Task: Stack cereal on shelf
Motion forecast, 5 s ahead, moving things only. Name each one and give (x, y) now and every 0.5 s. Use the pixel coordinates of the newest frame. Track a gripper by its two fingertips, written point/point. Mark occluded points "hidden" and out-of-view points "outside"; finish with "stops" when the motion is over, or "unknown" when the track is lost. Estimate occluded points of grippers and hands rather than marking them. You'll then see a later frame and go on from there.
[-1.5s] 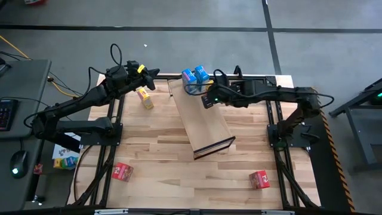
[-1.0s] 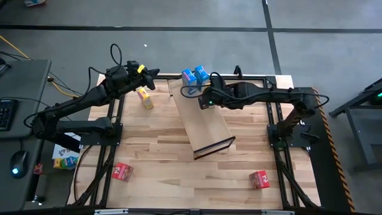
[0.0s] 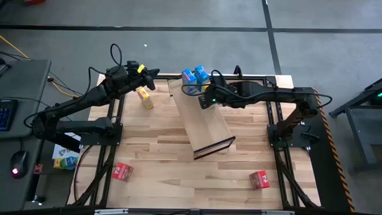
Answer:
yellow cereal box: (145, 99) (145, 99) (145, 99) (145, 99) (145, 99) (145, 99) (145, 99) (145, 99) (146, 99) (143, 95) (175, 108)
robot's left gripper: (159, 69)/(159, 69) (159, 69)/(159, 69) (153, 69)/(157, 71) (144, 78)/(152, 78) (134, 90)/(143, 89) (136, 91)/(145, 88) (139, 93)/(147, 90) (141, 98)/(150, 94) (143, 99)/(149, 95) (140, 93)/(144, 93) (172, 106)/(174, 109)
robot's right gripper: (206, 95)/(215, 91) (222, 81)/(231, 76) (246, 77)/(256, 73) (242, 90)/(249, 89) stops

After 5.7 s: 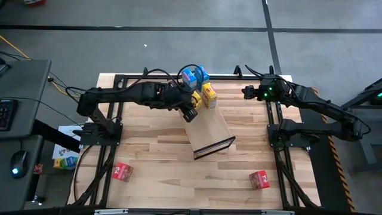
robot's left gripper: (189, 98)/(193, 103) (189, 97)/(194, 104) (173, 76)/(180, 83) (177, 97)/(177, 98) (181, 118)/(181, 118) (194, 120)/(194, 120) (194, 113)/(194, 113) (188, 103)/(188, 103) (189, 100)/(189, 100) (190, 105)/(190, 105) (191, 105)/(191, 105)

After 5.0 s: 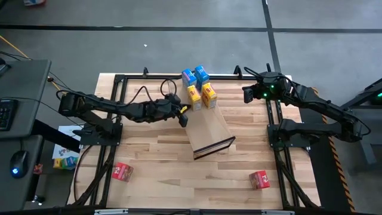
robot's left gripper: (191, 106)/(191, 106) (186, 100)/(186, 100) (169, 80)/(169, 80) (166, 86)/(166, 86) (166, 87)/(166, 87) (163, 86)/(163, 86) stops
robot's right gripper: (242, 88)/(242, 88) (242, 88)/(242, 88) (248, 91)/(248, 91) (252, 93)/(252, 93) (249, 99)/(251, 98) (254, 128)/(261, 129) (246, 151)/(255, 152) (258, 172)/(271, 171) (259, 179)/(272, 177) (256, 179)/(268, 178) (259, 183)/(266, 181)

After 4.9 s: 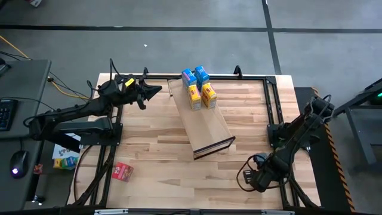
red cereal box: hidden (247, 181) (222, 134) (219, 124) (224, 123) (225, 121) (221, 119) stops
robot's right gripper: (257, 181)/(266, 180) (250, 180)/(254, 179) (229, 124)/(233, 122) (218, 126)/(222, 124) (225, 123)/(229, 121) (224, 120)/(229, 118) (220, 121)/(227, 117) (219, 118)/(227, 113) (222, 116)/(229, 109) (239, 103)/(245, 96) (251, 109)/(251, 109)

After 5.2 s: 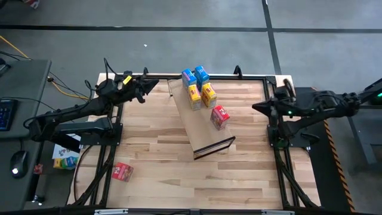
robot's left gripper: (159, 80)/(159, 80) (158, 78)/(158, 78) (158, 78)/(158, 78) (158, 78)/(159, 80) (159, 79)/(159, 83) (157, 80)/(160, 86) (126, 125)/(134, 129) (114, 163)/(124, 166) (115, 171)/(125, 174) (117, 169)/(126, 172) (122, 169)/(127, 170)
robot's right gripper: (252, 107)/(252, 107) (259, 105)/(259, 105) (259, 104)/(259, 104) (260, 99)/(260, 99) (260, 99)/(260, 99) (261, 95)/(261, 95) (261, 96)/(261, 96) stops

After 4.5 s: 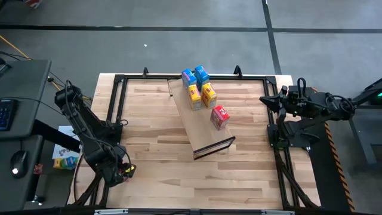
red cereal box: (122, 172) (127, 173) (160, 151) (193, 130) (201, 127) (200, 128) (202, 126) (202, 124) (202, 124) (203, 125) (205, 126)
robot's left gripper: (117, 169)/(126, 172) (122, 169)/(127, 170) (164, 127)/(166, 130) (191, 119)/(190, 125) (194, 121)/(193, 127) (195, 122)/(194, 130) (197, 119)/(195, 132) (194, 111)/(193, 124) (186, 119)/(186, 120) (195, 124)/(195, 124) (199, 127)/(199, 127)

